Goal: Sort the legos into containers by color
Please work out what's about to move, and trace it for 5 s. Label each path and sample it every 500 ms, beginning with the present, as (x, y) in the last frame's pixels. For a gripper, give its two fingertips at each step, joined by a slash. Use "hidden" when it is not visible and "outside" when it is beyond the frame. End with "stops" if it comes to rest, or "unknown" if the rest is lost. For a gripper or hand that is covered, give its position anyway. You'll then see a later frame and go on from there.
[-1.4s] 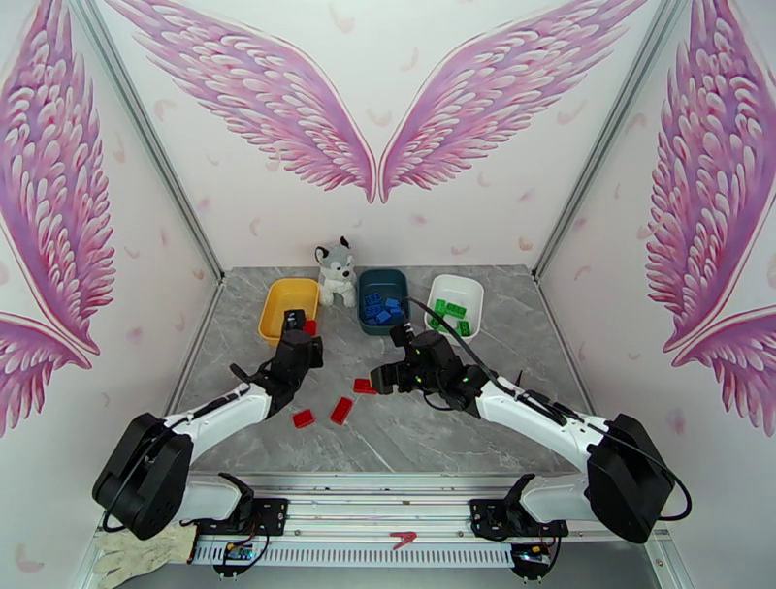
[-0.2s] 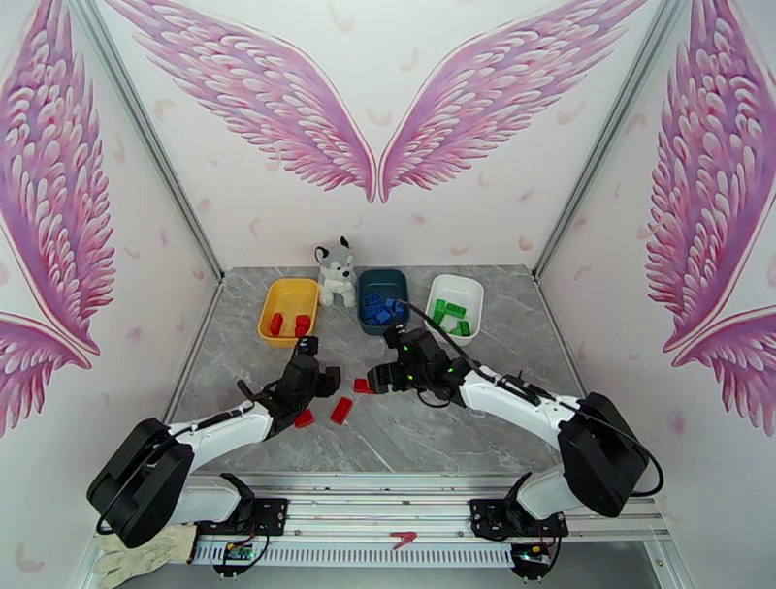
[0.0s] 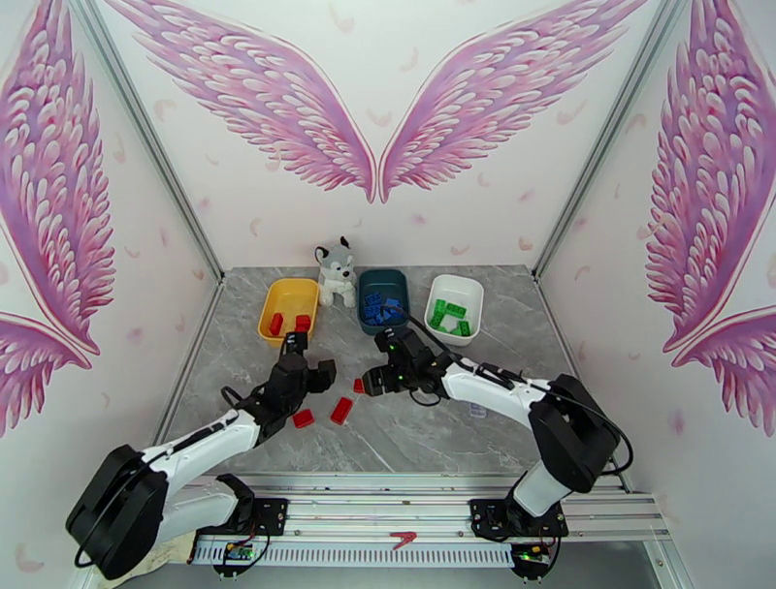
red lego brick: (366, 387) (366, 387) (366, 387) (364, 384) (350, 369) (312, 335) (304, 320) (303, 309) (302, 303) stops
left gripper: (297, 364)/(327, 370) (273, 357)/(302, 358) (249, 350)/(276, 346) (230, 344)/(256, 337) (228, 343)/(255, 336) (228, 343)/(255, 336) (236, 344)/(262, 337) (245, 346)/(271, 338) stops
right gripper: (366, 389)/(373, 372) (364, 390)/(371, 375) (363, 392)/(368, 378) (360, 390)/(365, 378) (346, 372)/(352, 361) (311, 335)/(318, 324) (316, 354)/(325, 341) (332, 388)/(341, 371) (337, 422)/(348, 400) (332, 436)/(344, 415) (332, 423)/(346, 414)

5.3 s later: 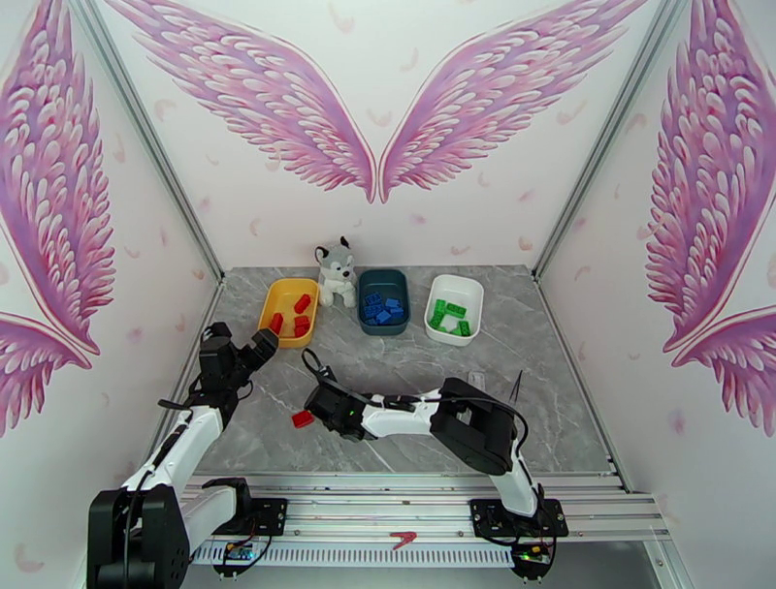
right gripper: (332, 416)/(347, 413) (329, 411)/(343, 407) (322, 391)/(334, 384) (313, 368)/(324, 357) (305, 345)/(314, 329) (297, 406)/(308, 387) (294, 438)/(305, 413) (295, 436)/(305, 418) (301, 424)/(309, 411) (308, 383)/(314, 371) (299, 329)/(306, 318)

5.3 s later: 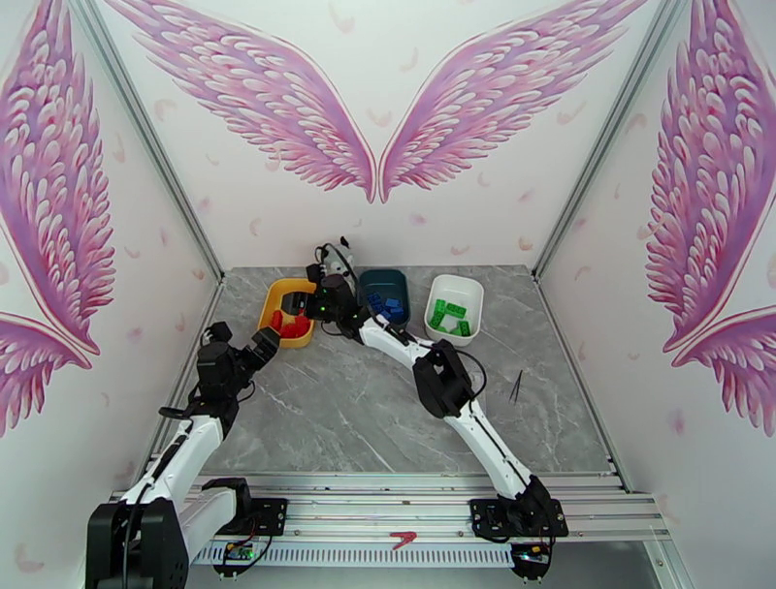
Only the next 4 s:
left gripper: (244, 345)/(269, 336) (251, 347)/(278, 341) (236, 335)/(273, 323) (215, 319)/(266, 300) (218, 341)/(267, 328) (224, 351)/(272, 341) stops
right gripper: (285, 311)/(295, 299) (313, 341)/(323, 322) (386, 314)/(424, 311) (441, 300)/(493, 301) (455, 319)/(503, 317) (461, 337)/(508, 337) stops

